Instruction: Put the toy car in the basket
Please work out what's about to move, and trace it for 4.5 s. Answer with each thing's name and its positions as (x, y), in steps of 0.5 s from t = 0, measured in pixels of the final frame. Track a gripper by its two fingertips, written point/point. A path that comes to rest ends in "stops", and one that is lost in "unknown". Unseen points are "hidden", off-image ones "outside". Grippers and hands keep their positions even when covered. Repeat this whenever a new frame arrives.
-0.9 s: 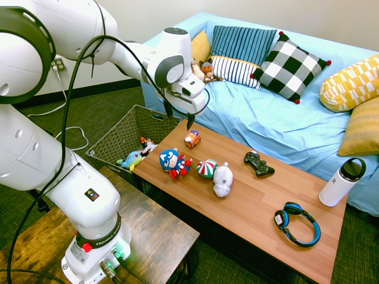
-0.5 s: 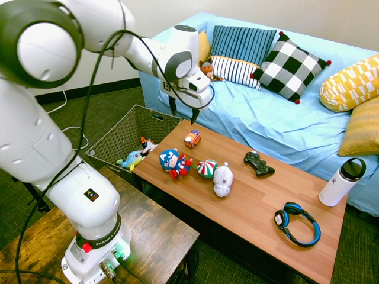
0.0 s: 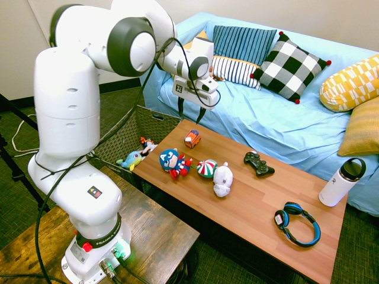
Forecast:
orange toy car: (192, 139) (192, 139) (192, 139) (192, 139) (192, 139) (187, 128) (181, 115) (154, 115) (144, 130) hidden
gripper: (197, 122)/(182, 116) (201, 133)/(188, 127) (199, 136)/(186, 129) (198, 137)/(184, 131) (197, 138)/(186, 132) (196, 140)/(189, 136) (193, 122)/(186, 119) (148, 111)/(140, 111) (143, 118)/(135, 118) (157, 111)/(144, 110)

